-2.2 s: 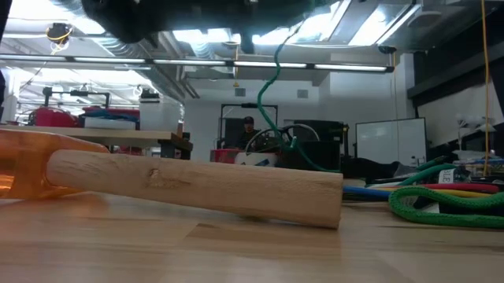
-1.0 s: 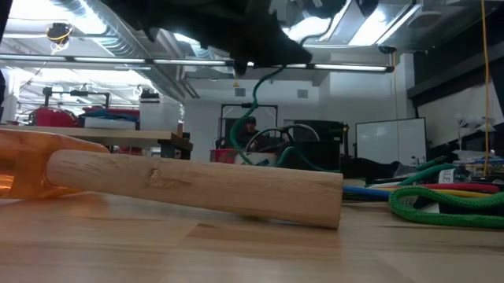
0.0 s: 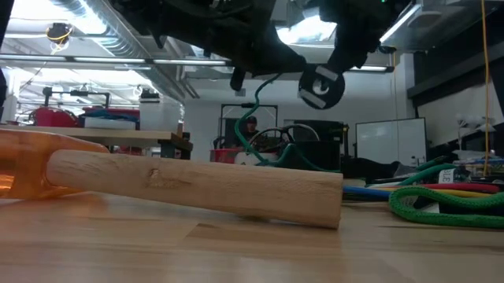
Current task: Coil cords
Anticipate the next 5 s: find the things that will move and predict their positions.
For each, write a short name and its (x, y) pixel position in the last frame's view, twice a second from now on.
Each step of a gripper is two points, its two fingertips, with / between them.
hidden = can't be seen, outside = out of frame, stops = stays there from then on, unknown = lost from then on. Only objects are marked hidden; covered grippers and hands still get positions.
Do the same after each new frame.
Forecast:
green cord: (266, 161) (266, 161) (266, 159) (285, 149) (297, 143) (296, 140) (296, 135) (312, 130) (318, 125) stops
black spool with white labels: (321, 86) (281, 86) (269, 63) (277, 41) (290, 33) (296, 26) (313, 11) (323, 2) hidden hidden hidden
robot's left gripper: (305, 66)/(305, 66) (305, 65)/(305, 65) (306, 62)/(307, 61) (308, 59)/(309, 58) (308, 61)/(308, 60) (307, 63)/(308, 62) (307, 62)/(309, 60) (310, 47)/(318, 36) (315, 5)/outside outside (314, 2)/outside
robot's right gripper: (322, 82)/(322, 82) (286, 79)/(286, 79) (274, 55)/(274, 55) (273, 17)/(273, 17) (294, 29)/(294, 29) (298, 20)/(298, 20) (318, 6)/(318, 6) outside outside outside outside

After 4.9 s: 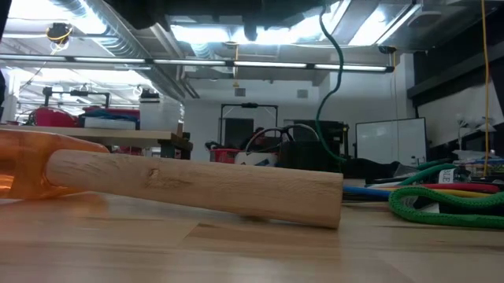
black spool with white labels: hidden hidden hidden hidden hidden hidden hidden hidden (310, 7) (320, 20) (331, 34)
robot's left gripper: outside (315, 2)/outside outside (317, 0)/outside (317, 1)/outside outside (318, 9)/(318, 9) (305, 56)/(305, 55) (293, 85)/(293, 85) (289, 88)/(289, 88) (284, 56)/(284, 56)
robot's right gripper: outside outside outside outside outside outside outside outside (323, 6)/(323, 6) (339, 14)/(339, 15) (337, 23)/(337, 23)

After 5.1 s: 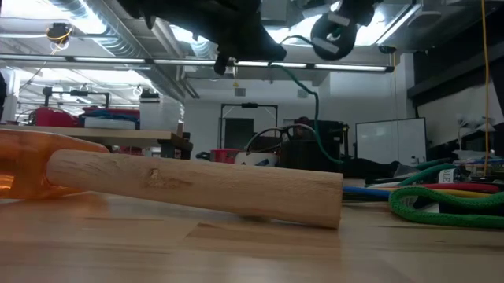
green cord: (316, 123) (316, 127) (316, 127) (317, 127) (314, 124) (310, 122) (291, 122) (292, 122) (292, 122) (294, 121) (298, 122)
black spool with white labels: (333, 36) (310, 75) (274, 64) (264, 53) (261, 31) (278, 10) (282, 3) (286, 3) (290, 3) (299, 1) (320, 3)
robot's left gripper: (284, 56)/(284, 56) (287, 55)/(287, 55) (289, 49)/(289, 49) (291, 45)/(292, 43) (290, 49)/(294, 43) (291, 47)/(295, 41) (295, 32)/(300, 24) (310, 37)/(315, 28) (311, 37)/(317, 28) (314, 34)/(315, 33) (324, 8)/(324, 8)
robot's right gripper: (335, 31)/(335, 32) (313, 69)/(313, 69) (280, 58)/(280, 58) (271, 47)/(271, 47) (274, 30)/(274, 31) (278, 21)/(279, 21) (278, 21)/(278, 21) (277, 19)/(277, 19) (276, 18)/(276, 18) (271, 10)/(271, 10) outside

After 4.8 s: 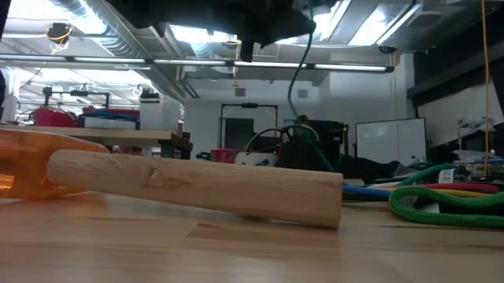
green cord: (297, 119) (301, 126) (304, 134) (304, 141) (294, 144) (298, 142) (309, 142) (319, 147) (319, 144) (319, 136) (317, 130)
black spool with white labels: (308, 0) (339, 6) (371, 13) (397, 25) (399, 56) (391, 74) (372, 90) (353, 109) (353, 105) (349, 87) (345, 74)
robot's left gripper: (315, 26)/(315, 26) (359, 11)/(359, 11) (374, 67)/(374, 67) (373, 72)/(373, 72) (360, 95)/(360, 95) (345, 66)/(345, 66) (346, 63)/(346, 63) (353, 45)/(353, 45) (355, 57)/(357, 54) (333, 89)/(340, 86) (314, 114)/(321, 116)
robot's right gripper: outside outside outside (398, 22)/(398, 22) (400, 55)/(400, 55) (392, 65)/(392, 65) (380, 92)/(380, 92) (360, 105)/(360, 106) (359, 103)/(359, 103) (353, 79)/(353, 79) (352, 77)/(352, 78)

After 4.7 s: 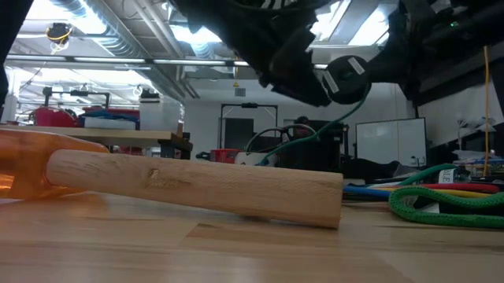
green cord: (319, 133) (316, 129) (313, 125) (309, 121) (304, 118) (298, 127) (299, 137) (305, 144) (319, 144) (317, 143) (293, 145)
black spool with white labels: (346, 79) (345, 71) (343, 62) (341, 53) (340, 46) (342, 54) (348, 78) (354, 106) (328, 105) (302, 94) (297, 89)
robot's left gripper: (319, 104)/(326, 104) (319, 105)/(327, 106) (317, 107)/(325, 108) (321, 104)/(328, 104) (321, 103)/(329, 103) (305, 124)/(306, 124) (296, 122)/(297, 122) (318, 82)/(318, 82) (327, 70)/(327, 70) (329, 69)/(329, 69) (323, 89)/(323, 89)
robot's right gripper: (352, 79)/(352, 79) (350, 69)/(350, 70) (348, 63)/(348, 63) (346, 54)/(346, 54) (344, 46)/(344, 46) (346, 49)/(346, 50) (358, 86)/(358, 86) (359, 104)/(359, 104) (335, 104)/(335, 104) (309, 93)/(309, 93) (304, 84)/(304, 84)

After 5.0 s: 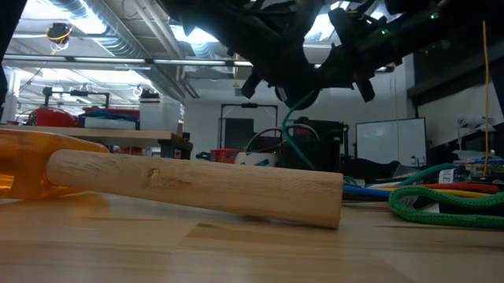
green cord: (293, 145) (285, 146) (281, 146) (292, 143) (299, 141) (294, 141) (285, 148) (307, 148) (332, 145) (357, 141) (353, 141)
black spool with white labels: (297, 89) (294, 84) (293, 77) (297, 65) (305, 44) (315, 37) (338, 90) (345, 123) (332, 115) (320, 106) (306, 101)
robot's left gripper: (323, 89)/(323, 89) (318, 99)/(318, 99) (317, 96)/(318, 97) (307, 106)/(312, 108) (298, 118)/(300, 120) (292, 124)/(292, 124) (283, 132)/(283, 132) (300, 124)/(300, 124) (325, 94)/(325, 94) (334, 81)/(334, 80) (335, 81)/(336, 80)
robot's right gripper: (304, 84)/(304, 84) (301, 82)/(301, 82) (301, 70)/(301, 71) (300, 67)/(300, 67) (306, 45)/(306, 45) (317, 37)/(317, 37) (342, 90)/(342, 90) (352, 123)/(352, 123) (345, 117)/(345, 117) (327, 108)/(327, 108) (313, 104)/(313, 104)

